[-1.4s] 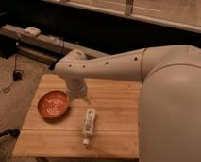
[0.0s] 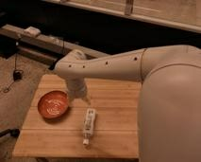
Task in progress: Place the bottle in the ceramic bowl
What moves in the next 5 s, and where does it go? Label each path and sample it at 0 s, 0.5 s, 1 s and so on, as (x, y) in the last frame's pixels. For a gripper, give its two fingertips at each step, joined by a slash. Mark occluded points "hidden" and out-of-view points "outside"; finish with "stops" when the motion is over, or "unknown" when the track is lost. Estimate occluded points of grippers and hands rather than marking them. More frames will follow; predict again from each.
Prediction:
clear plastic bottle with white cap: (90, 126) (90, 126) (90, 126) (90, 126) (90, 126) (90, 126) (90, 128) (89, 123) (80, 113) (72, 109) (64, 106)
robot's right gripper: (71, 107)/(91, 105) (71, 107)/(91, 105) (75, 111)/(94, 109) (78, 115)/(97, 114) (82, 118)/(100, 117) (84, 119)/(101, 118) (88, 120)/(97, 120) (91, 116)/(92, 116) (80, 105)/(81, 104) (66, 98)/(68, 97) (52, 100)/(66, 94)

